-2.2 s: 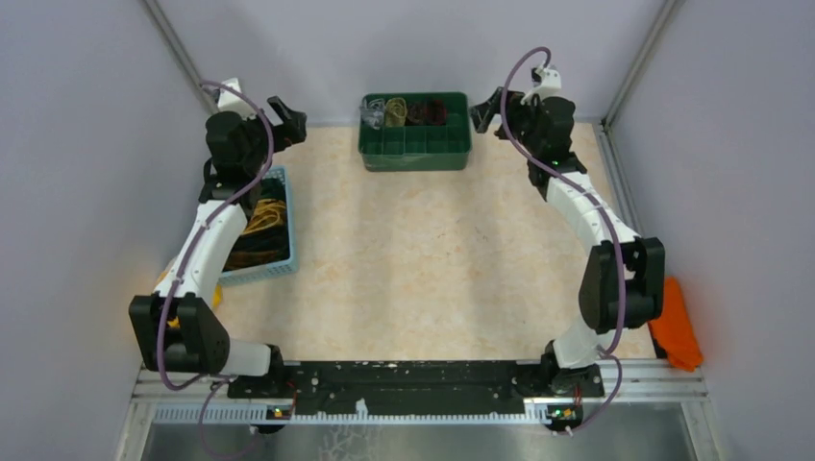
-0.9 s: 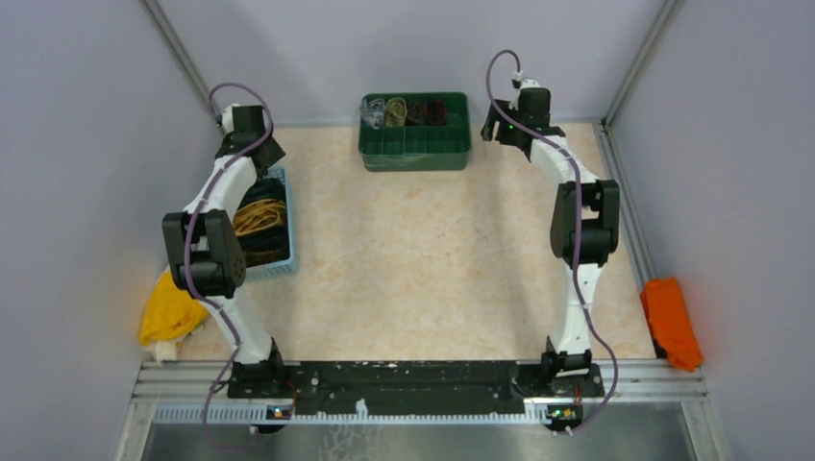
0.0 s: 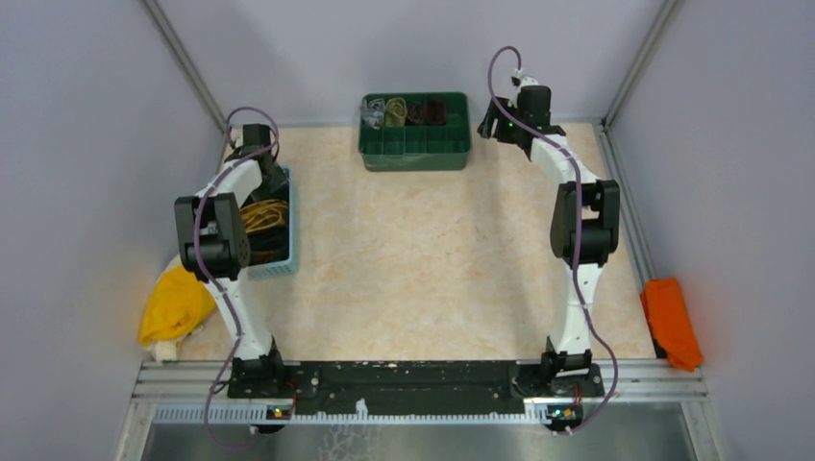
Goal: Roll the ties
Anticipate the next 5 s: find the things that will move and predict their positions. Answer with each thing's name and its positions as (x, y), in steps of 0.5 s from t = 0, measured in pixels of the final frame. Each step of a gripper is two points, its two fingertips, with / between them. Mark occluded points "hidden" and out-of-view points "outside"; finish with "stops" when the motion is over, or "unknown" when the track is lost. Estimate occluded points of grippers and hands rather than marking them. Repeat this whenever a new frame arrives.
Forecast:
green plaid tie: (260, 190) (261, 186) (266, 177) (321, 165) (356, 227) (366, 243) stops
light blue basket: (252, 223) (253, 220) (253, 219) (253, 219) (253, 219) (253, 219) (253, 219) (253, 219) (252, 215) (241, 191) (239, 187)
robot's left gripper: (263, 197)/(280, 188) (276, 189)/(276, 189) (278, 167)/(278, 167) (330, 135)/(330, 135) (377, 217)/(377, 217) (381, 230)/(396, 229) (338, 239)/(338, 239) (298, 265)/(298, 265) (275, 269)/(275, 269) (260, 241)/(260, 241) (290, 225)/(290, 225)
robot's right gripper: (478, 131)/(498, 134) (476, 128)/(491, 131) (470, 130)/(476, 131) (479, 131)/(485, 131) (502, 144)/(510, 145) (495, 157)/(513, 159) (488, 160)/(501, 161) (474, 166)/(483, 166) (473, 169)/(482, 169) (437, 206)/(451, 203) (383, 259)/(399, 251)

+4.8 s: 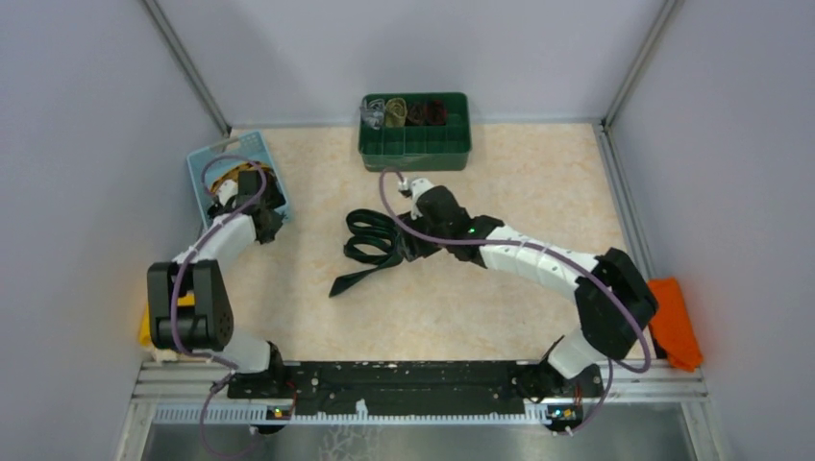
green plaid tie: (372, 246) (372, 246) (391, 261) (421, 256) (431, 252) (432, 252) (438, 246) (438, 246) (438, 246) (435, 255) (427, 258)
robot's left gripper: (274, 229)/(274, 229) (287, 225)/(287, 225) (291, 222)/(291, 222) (316, 223)/(316, 223) (360, 238)/(360, 238) (378, 248)/(378, 248) (375, 285)/(391, 288) (372, 290)/(390, 294) (379, 287)/(379, 287) (358, 269)/(358, 269) (315, 266)/(315, 266)
robot's right gripper: (400, 249)/(416, 241) (374, 255)/(390, 250) (406, 260)/(416, 257) (456, 241)/(472, 238) (456, 268)/(477, 264) (461, 266)/(462, 265) (485, 253)/(486, 253) (482, 254)/(483, 254) (481, 254)/(482, 254) (496, 251)/(497, 251) (513, 253)/(514, 253)

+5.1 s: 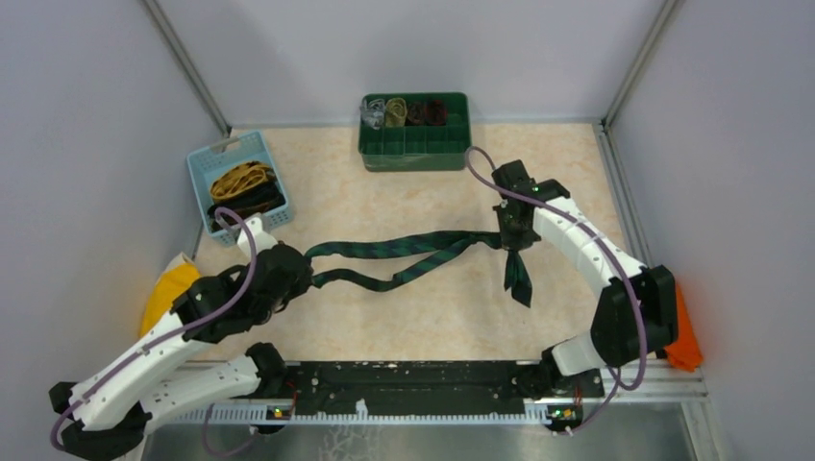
green plaid tie: (424, 259) (431, 240) (441, 221) (449, 205) (456, 205) (460, 205) (461, 201) (461, 201) (463, 229) (465, 258) (466, 260)
robot's left gripper: (310, 269)/(310, 269) (314, 267)/(314, 267) (306, 199)/(306, 199) (330, 173)/(330, 173) (332, 158)/(338, 156) (334, 165)/(338, 164) (342, 160)/(343, 160) (332, 164)/(332, 164) (330, 168)/(330, 168) (326, 162)/(326, 162) (296, 152)/(296, 152)
robot's right gripper: (515, 249)/(516, 249) (505, 239)/(506, 239) (502, 239)/(503, 239) (503, 221)/(511, 221) (477, 213)/(478, 213) (498, 221)/(499, 221) (472, 203)/(473, 203) (439, 185)/(440, 185) (432, 221)/(432, 221) (440, 264)/(441, 264) (395, 254)/(396, 254)

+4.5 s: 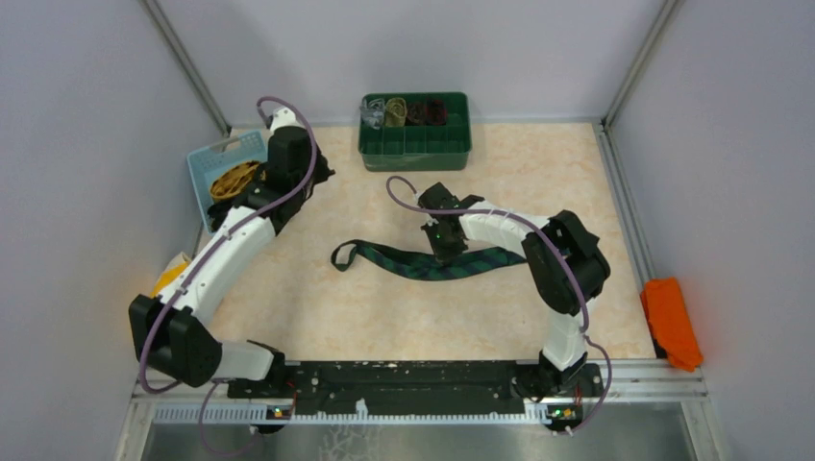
green plaid tie: (465, 260) (466, 260) (466, 257) (466, 253) (466, 253) (466, 253) (468, 251) (473, 246) (477, 245) stops
robot's left gripper: (324, 160)/(324, 160) (294, 151)/(294, 151) (292, 157)/(292, 157) (294, 158)/(294, 158) (295, 159)/(295, 159) (295, 159)/(295, 159) (295, 160)/(295, 160) (297, 159)/(297, 159) (299, 159)/(299, 159) (303, 156)/(303, 156) (322, 157)/(322, 157)
robot's right gripper: (442, 263)/(443, 262) (392, 254)/(393, 254) (383, 239)/(384, 239) (385, 250)/(389, 248) (388, 249)/(394, 246) (384, 256)/(391, 252) (390, 259)/(391, 259) (386, 227)/(386, 226) (397, 227)/(402, 223) (419, 225)/(425, 222) (479, 258)/(480, 258)

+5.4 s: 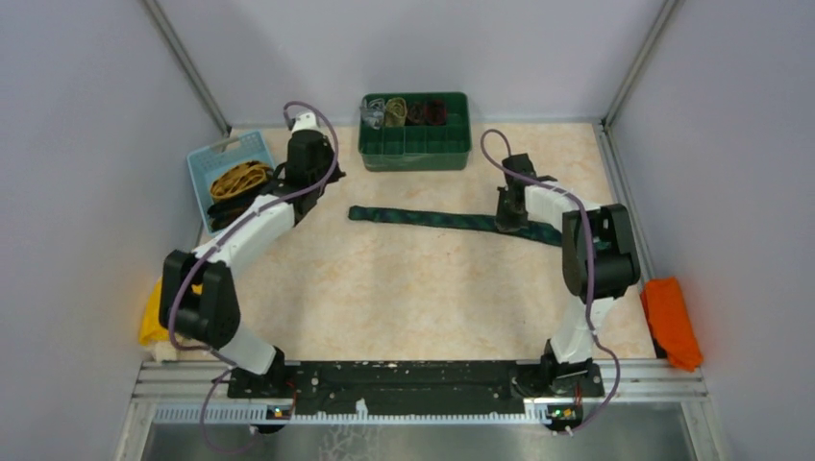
green plaid tie: (485, 224) (491, 213) (497, 207) (501, 199) (505, 188) (508, 178) (507, 178) (507, 178) (493, 182) (482, 179) (481, 171)
robot's left gripper: (336, 162)/(336, 162) (369, 164)/(369, 164) (379, 191)/(379, 191) (378, 202)/(378, 202) (392, 239)/(392, 239) (377, 215)/(377, 215) (441, 215)/(441, 215) (428, 230)/(428, 230) (373, 205)/(373, 205) (362, 204)/(362, 204) (363, 208)/(363, 208)
robot's right gripper: (503, 230)/(503, 230) (517, 241)/(518, 241) (552, 241)/(552, 241) (562, 200)/(563, 200) (557, 183)/(558, 183) (543, 201)/(544, 201) (552, 201)/(553, 202) (555, 200)/(556, 200) (556, 194)/(556, 195) (554, 181)/(555, 182) (524, 169)/(525, 169)

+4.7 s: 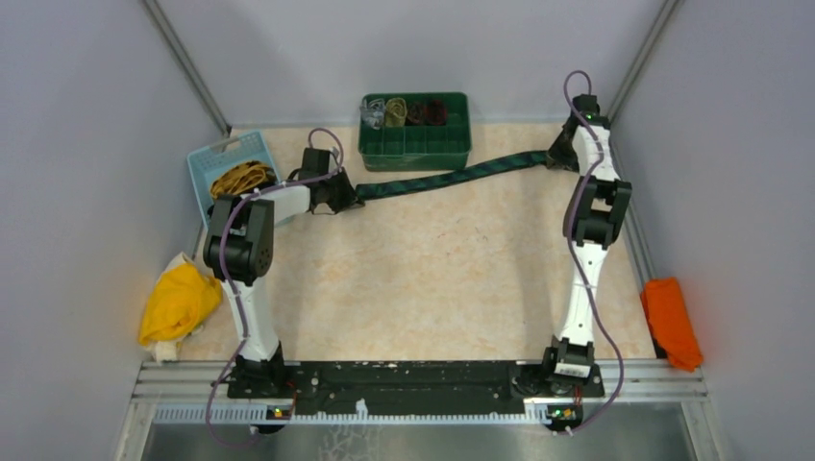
green plaid tie: (481, 171) (481, 171) (481, 177) (481, 189) (485, 217) (488, 230) (489, 233) (489, 233) (489, 229) stops
robot's left gripper: (362, 204)/(362, 204) (360, 215)/(360, 215) (354, 207)/(354, 207) (352, 198)/(352, 198) (354, 183)/(354, 183) (371, 204)/(371, 204) (392, 234)/(392, 234) (392, 257)/(392, 257) (391, 254)/(391, 254) (361, 226)/(361, 226) (309, 209)/(309, 209)
robot's right gripper: (547, 168)/(548, 169) (486, 164)/(487, 164) (477, 144)/(478, 145) (467, 169)/(468, 170) (476, 222)/(477, 223) (507, 195)/(508, 195) (563, 226)/(564, 227) (564, 223)/(565, 223) (556, 190)/(557, 190) (495, 179)/(507, 179) (412, 224)/(447, 210)

